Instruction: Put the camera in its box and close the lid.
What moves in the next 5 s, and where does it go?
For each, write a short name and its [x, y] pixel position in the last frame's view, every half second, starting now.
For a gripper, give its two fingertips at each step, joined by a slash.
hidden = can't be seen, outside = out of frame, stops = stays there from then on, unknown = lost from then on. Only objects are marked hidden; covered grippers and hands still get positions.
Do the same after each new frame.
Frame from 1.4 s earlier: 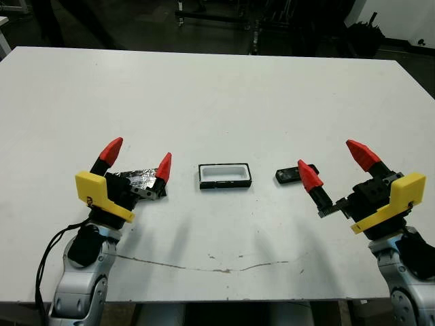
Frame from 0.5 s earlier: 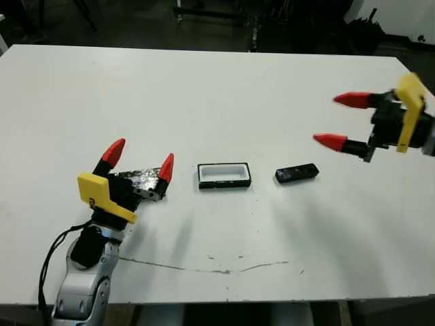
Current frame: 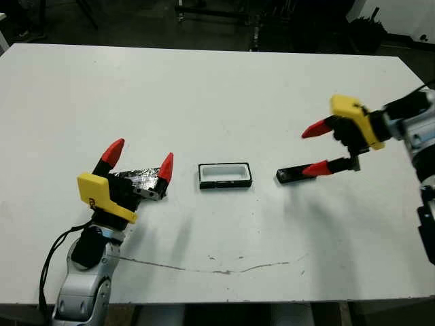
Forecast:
small black camera: [297, 174] [297, 174] [297, 174] [297, 174] [287, 166] [262, 148] [236, 129] [220, 138] [213, 149] [213, 161] [218, 167]
right gripper: [302, 137]/[302, 173] [296, 146]/[299, 180] [291, 155]/[296, 187] [289, 163]/[292, 187] [278, 160]/[278, 175] [254, 139]/[252, 154] [229, 118]/[226, 133] [213, 127]/[209, 141] [205, 138]/[202, 153] [206, 150]/[202, 165] [210, 157]/[207, 172]

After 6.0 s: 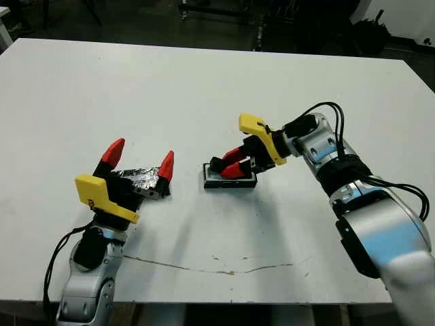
left gripper: [124, 139]/[173, 151] [124, 139]/[173, 151] [124, 139]/[173, 151] [125, 139]/[174, 151] [126, 139]/[175, 151] [127, 140]/[176, 153] [113, 124]/[164, 144] [98, 109]/[153, 134] [118, 116]/[144, 156] [141, 138]/[145, 181] [146, 155]/[145, 196]
right gripper: [221, 160]/[220, 175] [240, 150]/[238, 172] [262, 127]/[258, 157] [270, 106]/[261, 137] [254, 114]/[236, 134] [230, 150]/[224, 157] [267, 137]/[262, 142] [303, 124]/[300, 127] [334, 147]/[330, 149] [344, 161]/[341, 164] [344, 163]/[340, 165]

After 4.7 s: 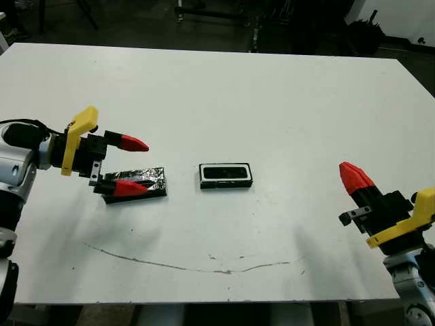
glossy black box lid: [135, 185] [135, 185] [135, 185] [135, 184] [139, 179] [147, 171] [171, 160] [195, 166] [200, 170] [205, 172] [213, 173]
left gripper: [149, 149]/[148, 190] [145, 160]/[143, 200] [141, 165]/[140, 203] [135, 167]/[136, 201] [133, 167]/[139, 190] [140, 160]/[147, 182] [163, 151]/[173, 171] [188, 156]/[195, 177] [193, 159]/[200, 180] [199, 160]/[205, 183] [207, 160]/[213, 184]

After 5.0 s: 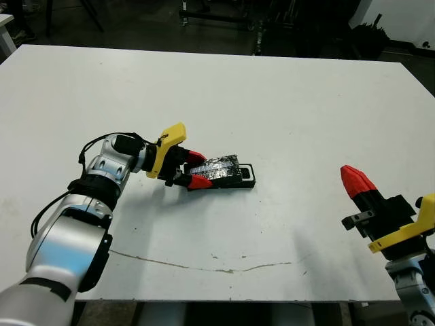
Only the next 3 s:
glossy black box lid: [213, 173] [223, 175] [233, 177] [231, 177] [224, 175] stops
left gripper: [207, 160]/[213, 184] [218, 162]/[224, 186] [229, 163]/[235, 187] [236, 162]/[240, 192] [230, 136]/[239, 173] [147, 83]/[180, 113] [121, 126]/[150, 136]
right gripper: [345, 165]/[341, 168] [346, 166]/[342, 169] [347, 168]/[343, 170] [348, 169]/[343, 172] [347, 169]/[342, 172] [345, 165]/[341, 167] [343, 156]/[338, 158]

